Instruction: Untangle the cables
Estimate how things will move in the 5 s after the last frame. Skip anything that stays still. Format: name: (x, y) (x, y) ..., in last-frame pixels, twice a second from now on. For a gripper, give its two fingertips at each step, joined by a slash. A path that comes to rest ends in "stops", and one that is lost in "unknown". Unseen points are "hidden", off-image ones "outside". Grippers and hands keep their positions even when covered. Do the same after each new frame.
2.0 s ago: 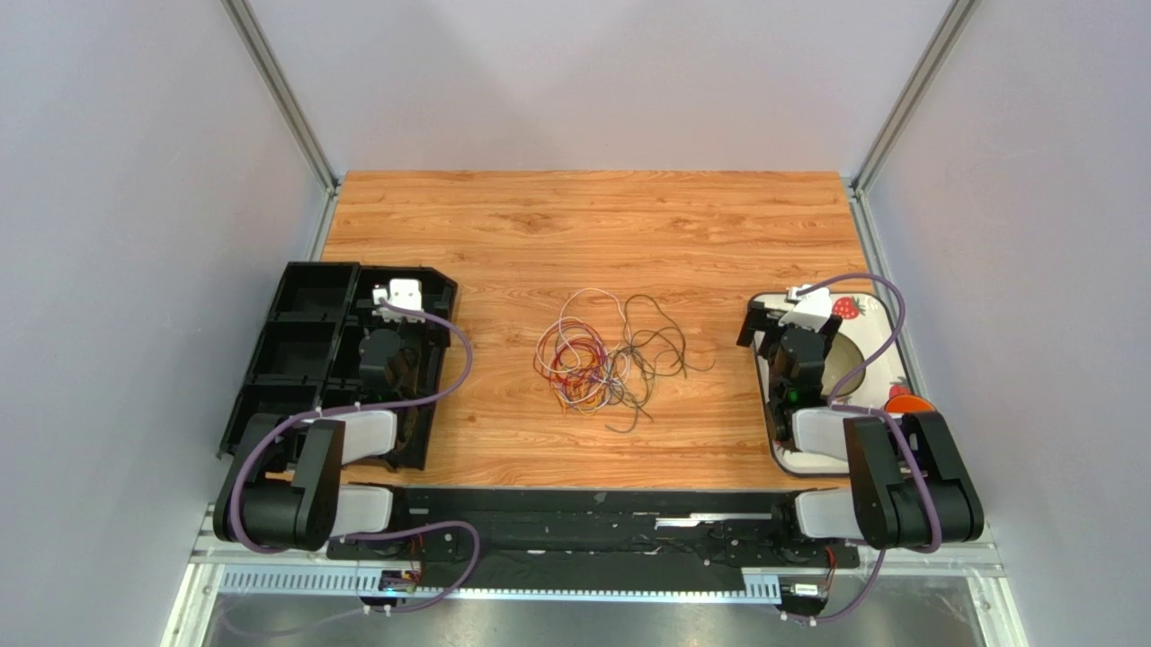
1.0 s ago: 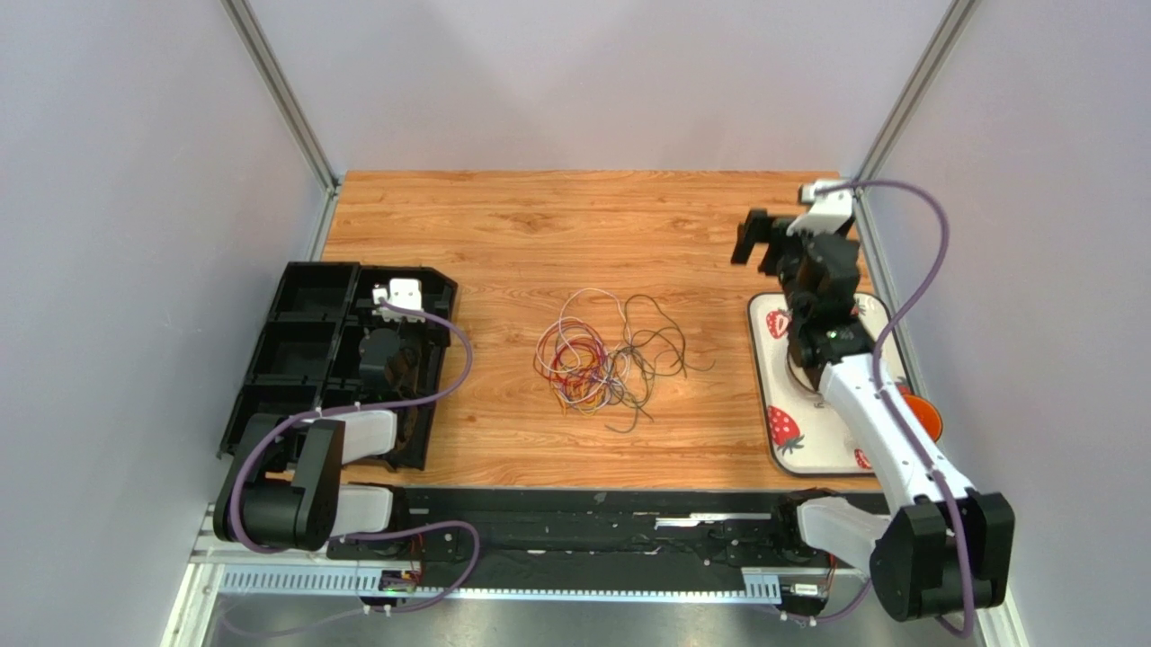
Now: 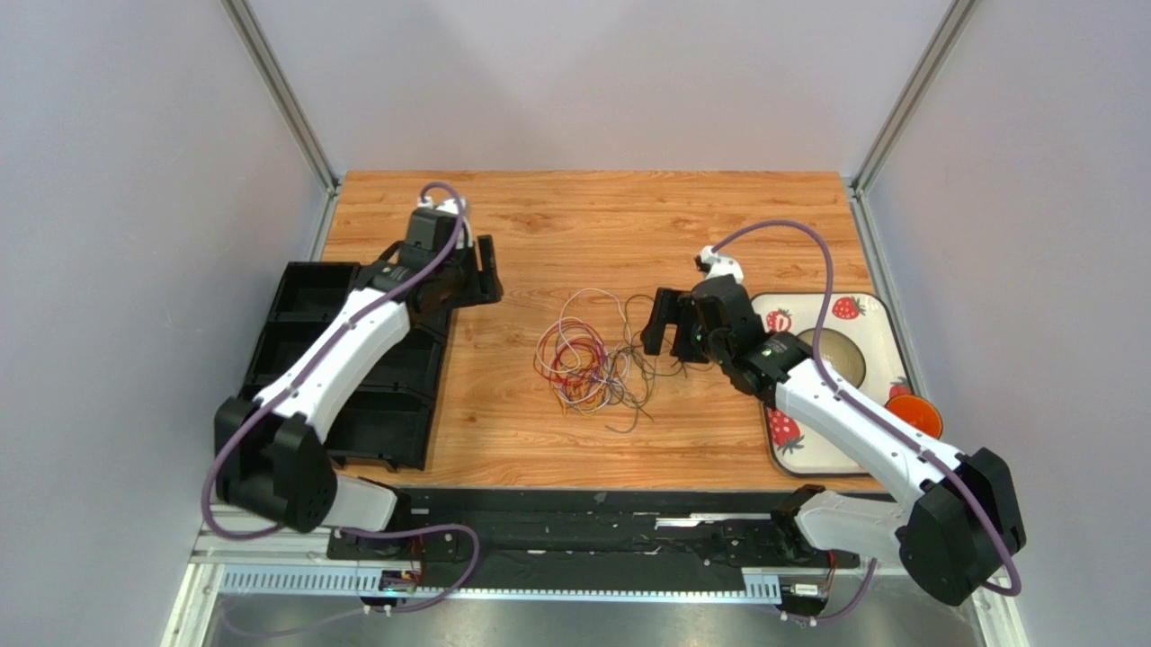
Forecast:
robot's left gripper: (468, 296)/(501, 292) (525, 295)/(551, 297) (551, 306)/(570, 309) (564, 306)/(566, 306) (566, 266)/(566, 266) (550, 335)/(578, 343) (567, 355)/(589, 364) (569, 361)/(589, 370) (571, 361)/(588, 369) (568, 370)/(584, 379) (575, 362)/(591, 372)
robot's right gripper: (644, 335)/(691, 339) (653, 365)/(698, 370) (649, 360)/(693, 365) stops

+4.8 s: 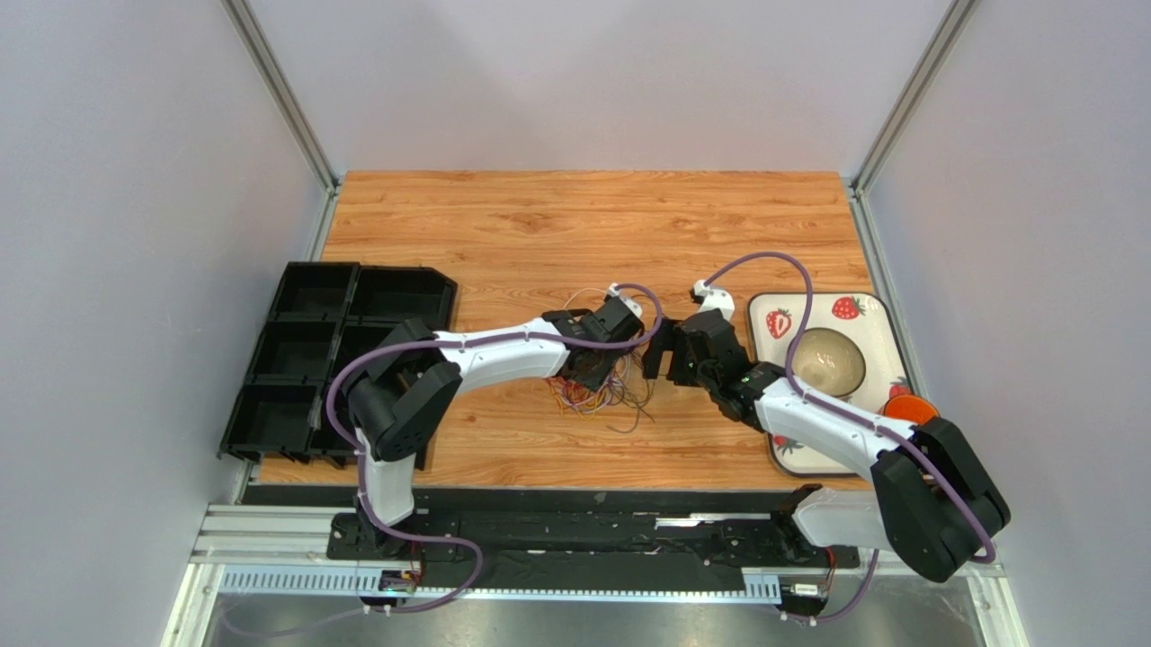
robot's left gripper: (575, 368)/(591, 378) (570, 364)/(579, 370) (577, 368)/(577, 368) (583, 309)/(583, 309) (554, 217)/(569, 223) (568, 297)/(581, 300) (580, 325)/(593, 327) (588, 329)/(589, 330) (579, 329)/(595, 331) (581, 325)/(593, 326) (585, 330)/(585, 330)

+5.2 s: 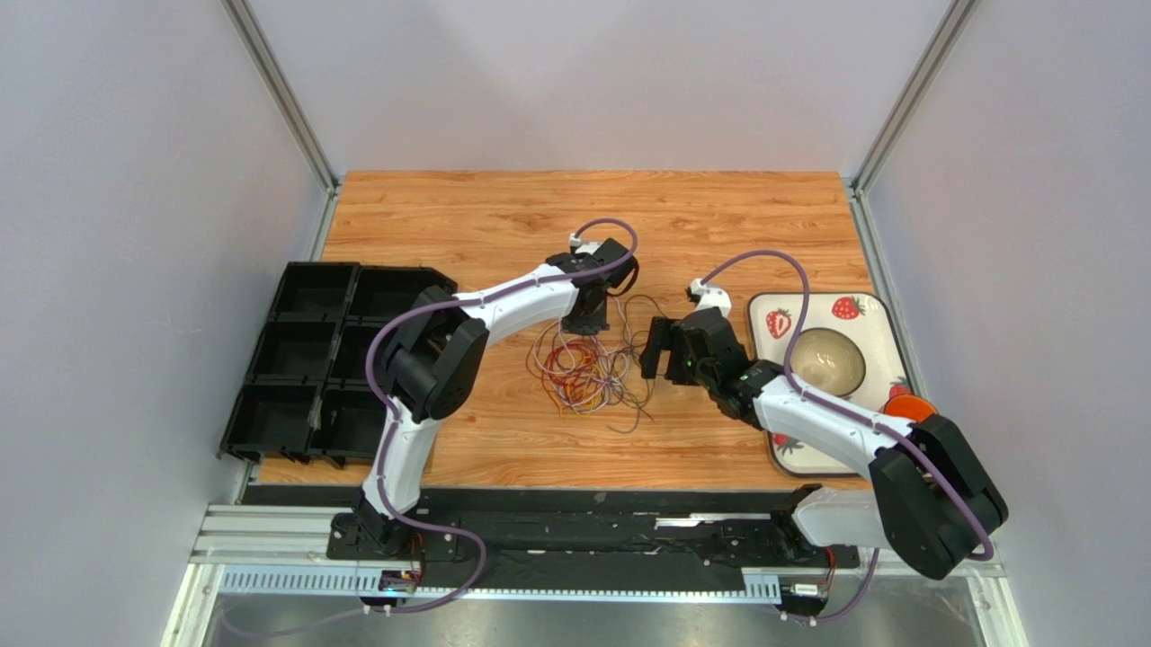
red cable: (572, 367) (574, 349) (545, 375) (540, 381) (540, 381) (540, 381) (540, 381) (556, 350) (517, 284) (531, 367) (478, 368)
robot's left gripper: (584, 331)/(584, 331) (600, 228)/(600, 228) (556, 277)/(597, 290) (523, 351)/(559, 355) (565, 351)/(591, 353) (565, 357)/(589, 357) (573, 364)/(581, 364) (583, 312)/(583, 312) (533, 186)/(533, 186) (547, 342)/(547, 342) (464, 335)/(464, 335)

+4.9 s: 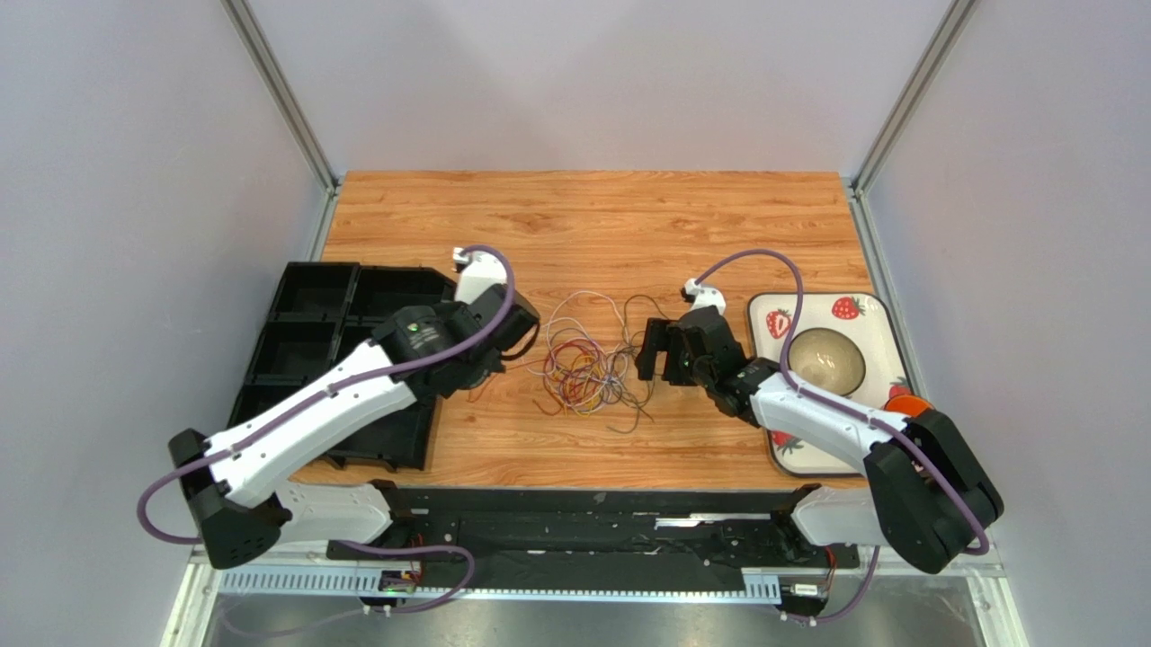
red cable: (495, 368) (400, 365) (451, 418) (510, 390) (503, 386) (505, 390) (505, 390) (502, 390) (502, 390) (501, 387) (492, 363)
robot's left gripper: (479, 347)/(479, 347) (426, 311)/(426, 311) (518, 356)/(518, 356) (553, 340)/(553, 340) (521, 367)/(521, 367) (531, 376)/(532, 376) (524, 371)/(548, 376) (514, 390)/(540, 395) (528, 389)/(548, 393) (537, 382)/(537, 382) (520, 335)/(520, 335)

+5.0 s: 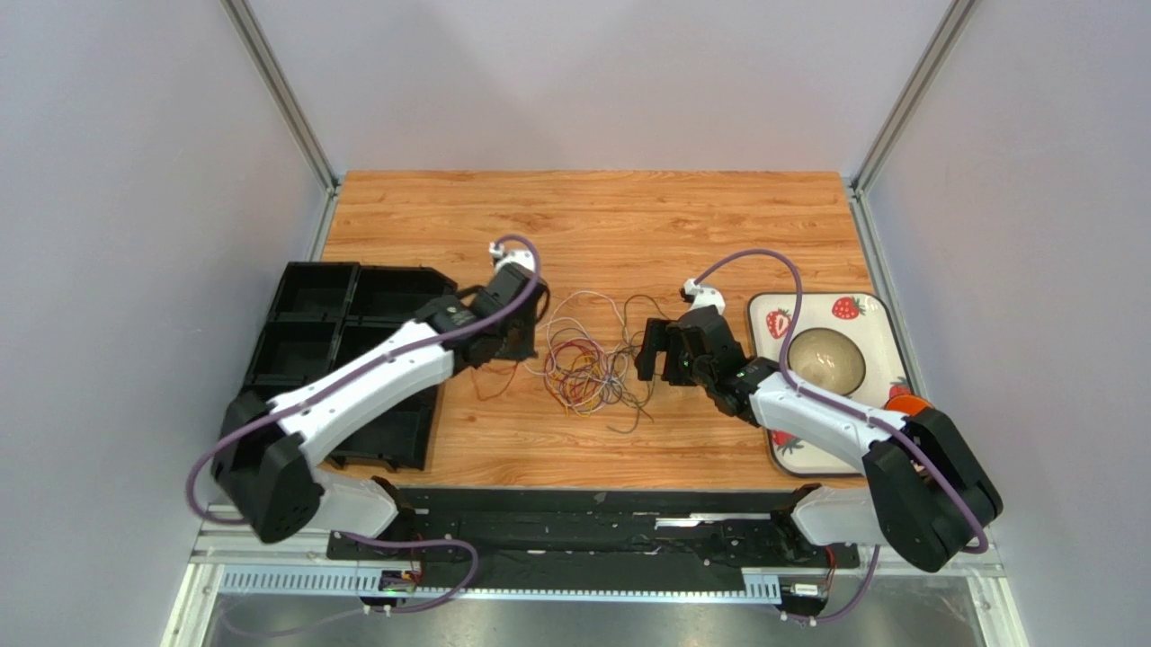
red cable: (495, 365) (436, 323) (380, 295) (336, 282) (322, 283) (320, 289) (322, 288) hidden (322, 288) stops
robot's left gripper: (522, 345)/(522, 345) (463, 280)/(463, 280) (383, 241)/(383, 241) (322, 227)/(322, 227) (315, 257)/(315, 257) (305, 270)/(305, 269) (306, 278)/(312, 258) (325, 240)/(334, 222) (460, 248)/(476, 242) (545, 304)/(557, 305) (594, 323)/(603, 327)
robot's right gripper: (637, 362)/(680, 363) (637, 361)/(680, 363) (637, 361)/(680, 363) (635, 362)/(677, 363) (628, 362)/(670, 362) (628, 366)/(669, 365) (627, 368)/(668, 367) (627, 367)/(668, 366) (631, 366)/(673, 365) (643, 361)/(684, 363) (662, 351)/(703, 361)

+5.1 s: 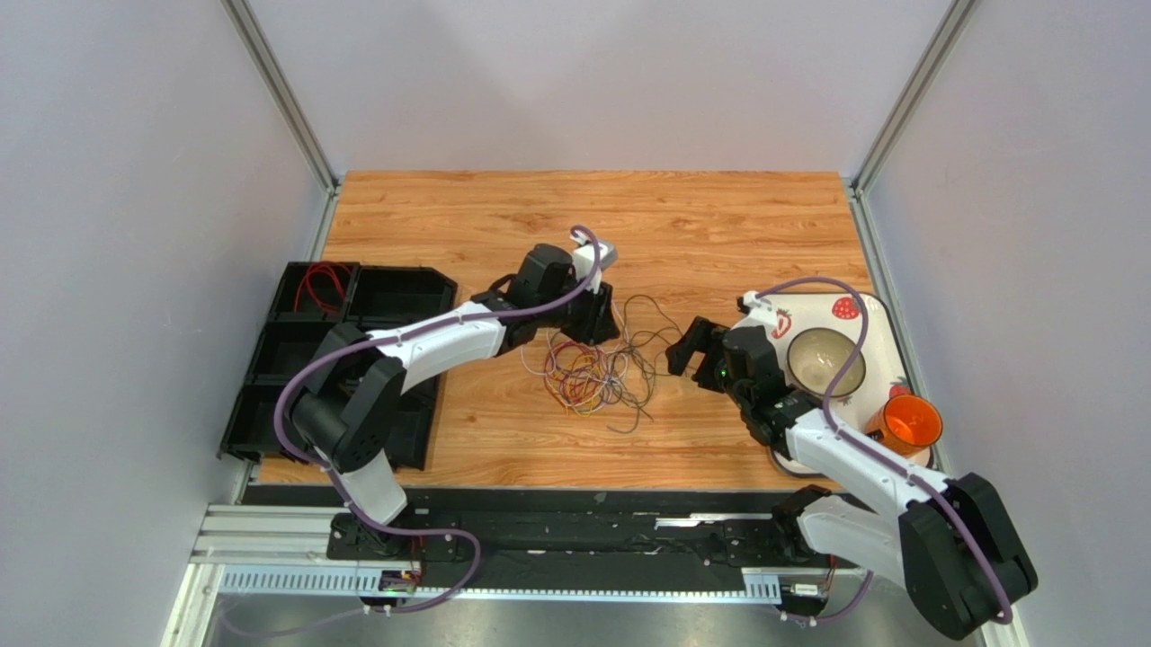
tangle of multicoloured cables: (601, 361) (601, 361) (601, 361) (601, 361) (596, 361) (592, 333) (592, 359) stops
robot's left gripper: (611, 329)/(620, 335) (600, 346)/(611, 350) (592, 358)/(608, 364) (604, 361)/(620, 368) (598, 361)/(598, 361) (576, 256)/(576, 256) (540, 364)/(559, 371) (593, 363)/(606, 369) (622, 385)/(633, 392) (625, 377)/(636, 384) (629, 380)/(629, 380)

